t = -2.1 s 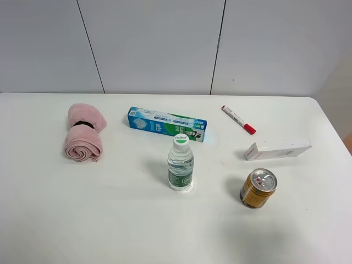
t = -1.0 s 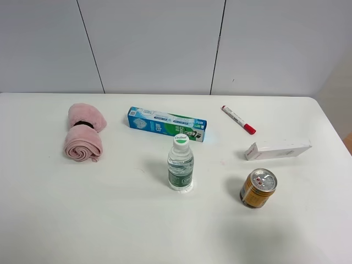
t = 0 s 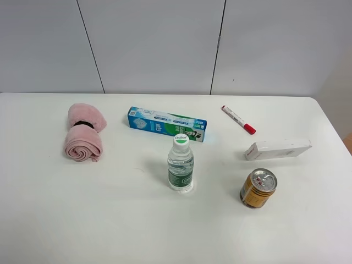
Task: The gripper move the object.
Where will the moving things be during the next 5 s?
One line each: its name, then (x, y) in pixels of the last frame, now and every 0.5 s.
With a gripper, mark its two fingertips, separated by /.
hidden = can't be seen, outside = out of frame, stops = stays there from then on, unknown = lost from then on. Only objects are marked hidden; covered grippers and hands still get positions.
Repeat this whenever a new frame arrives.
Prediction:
white marker with red cap: (239, 120) (239, 120) (239, 120) (239, 120) (239, 120) (239, 120) (239, 120) (239, 119) (239, 118) (241, 104) (229, 75)
black robot gripper: outside (326, 104)/(351, 97) (285, 113)/(326, 103) (263, 98)/(297, 89) (241, 112)/(268, 101) (233, 120)/(258, 109) (231, 126)/(254, 116) (233, 125)/(252, 116) (237, 123)/(247, 116) (239, 109)/(244, 104) (228, 83)/(233, 77)

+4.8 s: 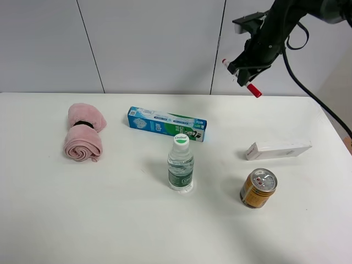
white marker with red cap: (242, 78) (200, 70) (126, 104) (103, 153) (96, 178) (98, 188) (101, 192) (103, 195) (105, 198) (106, 199) (107, 200)
black robot gripper: (241, 85)/(245, 80) (200, 79)/(205, 73) (121, 116)/(129, 111) (107, 173)/(110, 159) (105, 199)/(105, 182) (110, 207)/(109, 191) (113, 211)/(110, 194) (114, 213)/(111, 197) (114, 215)/(112, 199) (114, 216)/(113, 200) (112, 218)/(117, 201)

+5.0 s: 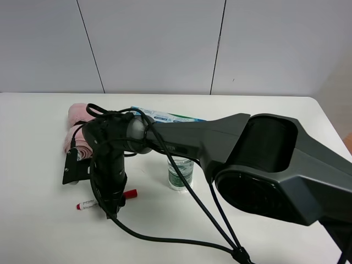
black robot gripper: (112, 218)/(117, 201) (104, 207)/(117, 181) (100, 175)/(124, 145) (120, 119)/(157, 97) (196, 76)/(233, 65) (265, 59)/(299, 53) (346, 74)/(351, 69) outside outside outside outside

